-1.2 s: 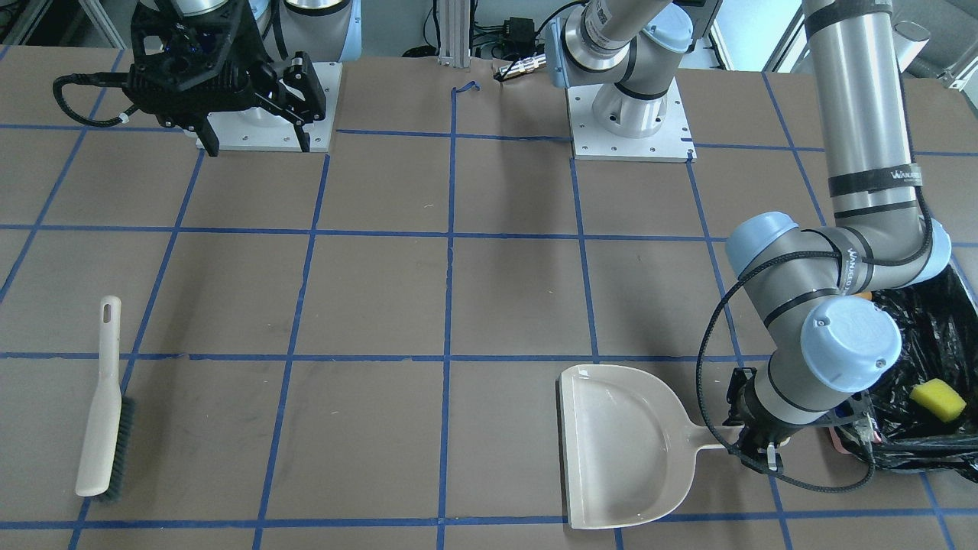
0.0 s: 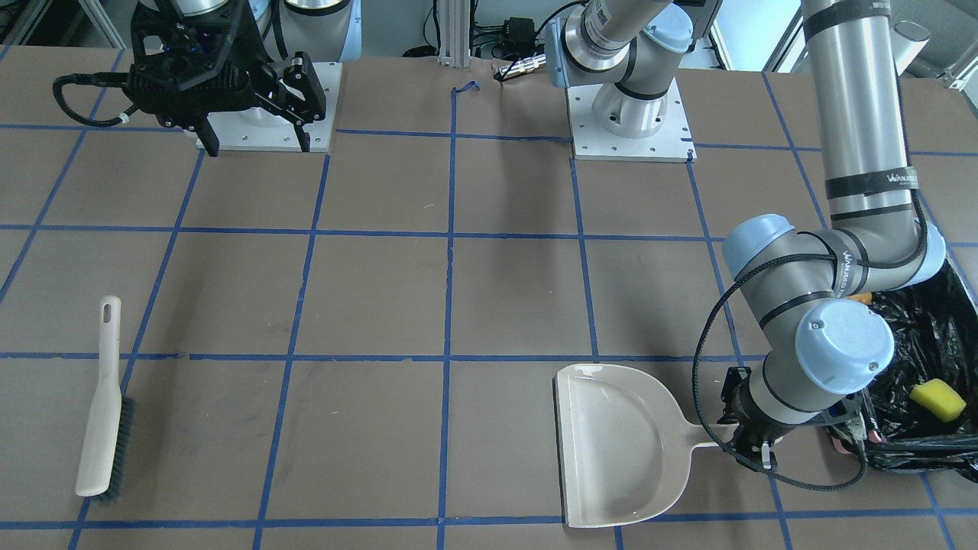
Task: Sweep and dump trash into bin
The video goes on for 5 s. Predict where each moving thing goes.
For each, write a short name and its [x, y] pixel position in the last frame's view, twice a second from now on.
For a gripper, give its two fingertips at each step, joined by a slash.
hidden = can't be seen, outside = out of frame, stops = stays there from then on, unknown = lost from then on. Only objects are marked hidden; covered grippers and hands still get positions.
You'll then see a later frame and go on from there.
robot's left gripper: [724, 426]/[729, 447] [726, 424]/[731, 448] [727, 411]/[738, 456] [748, 402]/[754, 450] [765, 385]/[752, 431] [738, 349]/[688, 384] [709, 312]/[654, 340] [688, 283]/[627, 300] [695, 243]/[625, 244] [702, 215]/[629, 210] [704, 205]/[632, 197]

